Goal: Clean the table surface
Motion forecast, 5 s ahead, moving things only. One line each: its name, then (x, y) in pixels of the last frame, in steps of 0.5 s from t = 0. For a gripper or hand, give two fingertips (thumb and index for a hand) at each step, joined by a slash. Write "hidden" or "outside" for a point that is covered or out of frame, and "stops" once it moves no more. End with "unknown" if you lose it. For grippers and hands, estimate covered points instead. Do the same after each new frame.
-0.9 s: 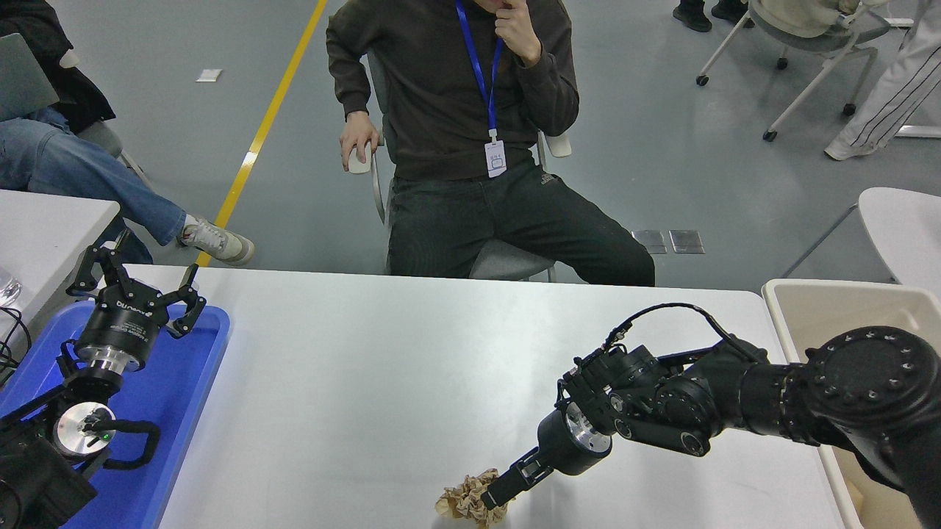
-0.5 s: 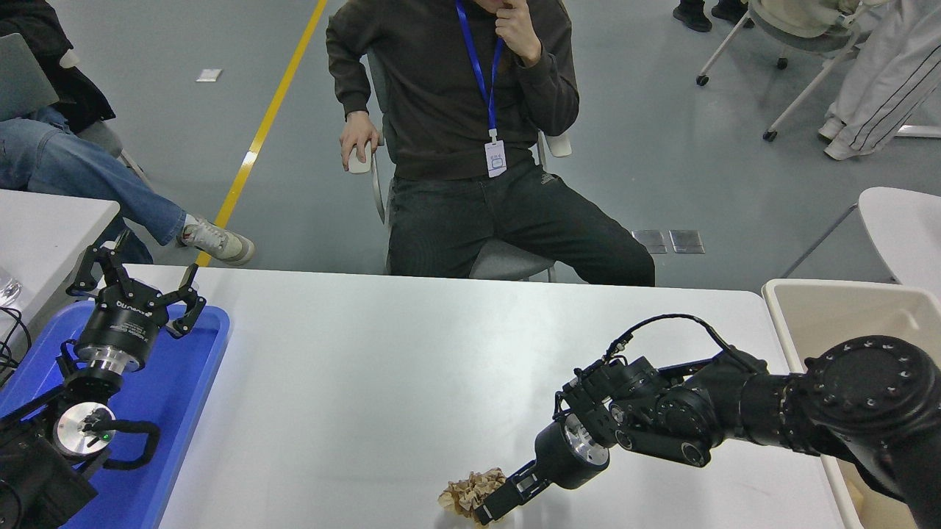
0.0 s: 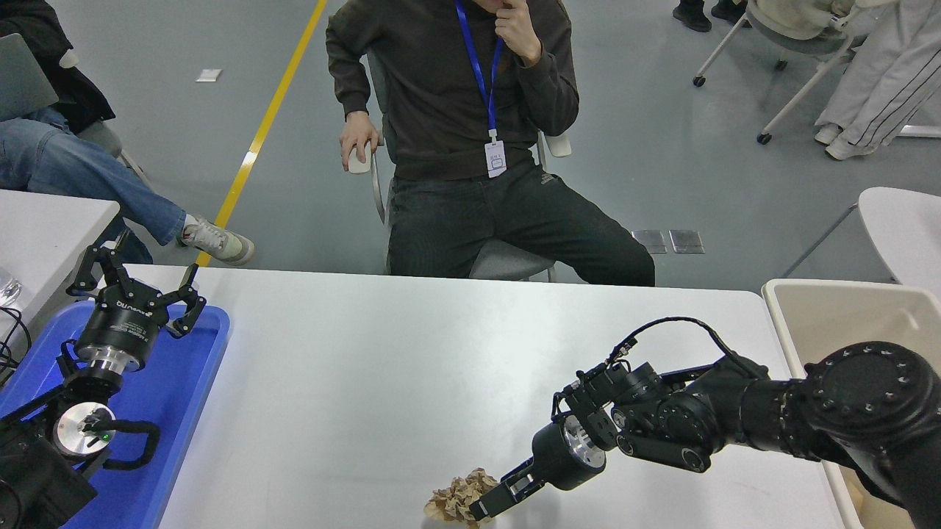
crumpled brown paper: (462, 500) (462, 482) (452, 453) (423, 335) (473, 186) (634, 92) (823, 109) hidden hidden hidden (901, 419)
right hand: (501, 4)/(493, 0) (501, 4)/(493, 0) (501, 4)/(493, 0) (501, 5)/(491, 0) (496, 5)/(485, 0) (488, 4)/(475, 1) stops
robot's right gripper: (471, 520)/(492, 502) (483, 497)/(483, 497) (473, 467)/(473, 467) (405, 373)/(405, 373) (468, 197)/(468, 197) (644, 98)/(644, 98) (845, 138)/(845, 138) outside outside (937, 418)/(937, 418) (903, 437)/(903, 437)

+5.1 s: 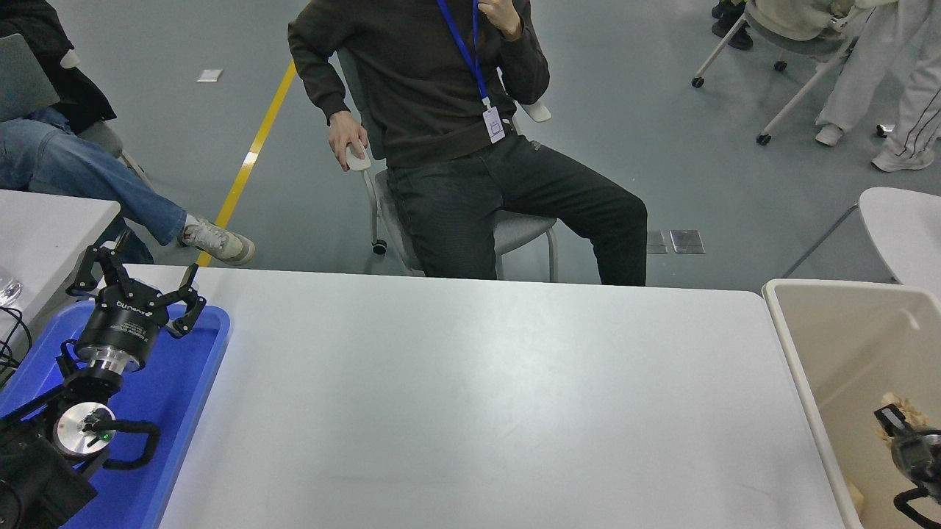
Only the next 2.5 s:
robot's right gripper: (901, 438)/(901, 438) (906, 401)/outside (936, 330)/outside outside outside outside/(898, 41)

